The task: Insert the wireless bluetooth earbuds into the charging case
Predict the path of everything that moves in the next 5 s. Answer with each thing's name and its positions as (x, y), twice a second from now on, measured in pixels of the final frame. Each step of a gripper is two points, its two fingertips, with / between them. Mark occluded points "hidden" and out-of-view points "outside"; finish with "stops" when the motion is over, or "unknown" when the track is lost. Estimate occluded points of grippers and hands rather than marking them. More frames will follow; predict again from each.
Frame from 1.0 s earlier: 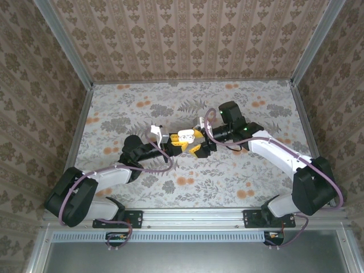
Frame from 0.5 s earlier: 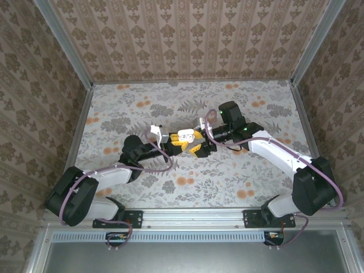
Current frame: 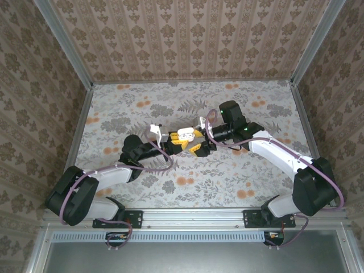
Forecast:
white earbud charging case: (186, 135) (188, 135) (188, 137) (188, 138) (189, 140) (189, 140) (189, 140) (190, 141) (194, 143) stops
robot's left gripper: (186, 138)/(187, 141) (188, 139)/(188, 142) (188, 140)/(189, 143) (188, 139)/(189, 142) (188, 141)/(189, 144) (189, 141)/(189, 144) (189, 142)/(190, 145) (188, 139)/(190, 147) (181, 131)/(188, 146) (149, 125)/(167, 132) (132, 137)/(150, 135)
robot's right gripper: (188, 151)/(187, 137) (188, 147)/(187, 134) (188, 146)/(187, 133) (194, 146)/(193, 132) (197, 147)/(196, 134) (193, 147)/(192, 137) (191, 144)/(190, 140) (192, 145)/(191, 141) (198, 145)/(198, 142) (195, 141)/(196, 140) (193, 143)/(196, 143)

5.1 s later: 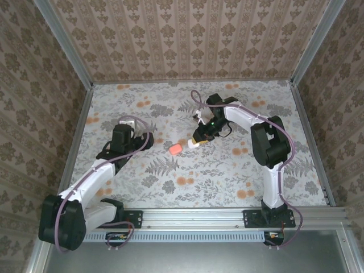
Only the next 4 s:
robot's left gripper: (131, 138)/(149, 136) (135, 138)/(152, 136) (137, 137)/(153, 134) (138, 135)/(154, 132) (127, 126)/(146, 124) (101, 125)/(123, 123) (104, 134)/(125, 131) (103, 130)/(123, 128) (107, 131)/(127, 129)
robot's right gripper: (194, 143)/(197, 143) (197, 144)/(200, 145) (198, 146)/(202, 147) (201, 144)/(207, 145) (210, 134)/(218, 134) (235, 128)/(255, 127) (242, 126)/(263, 126) stops

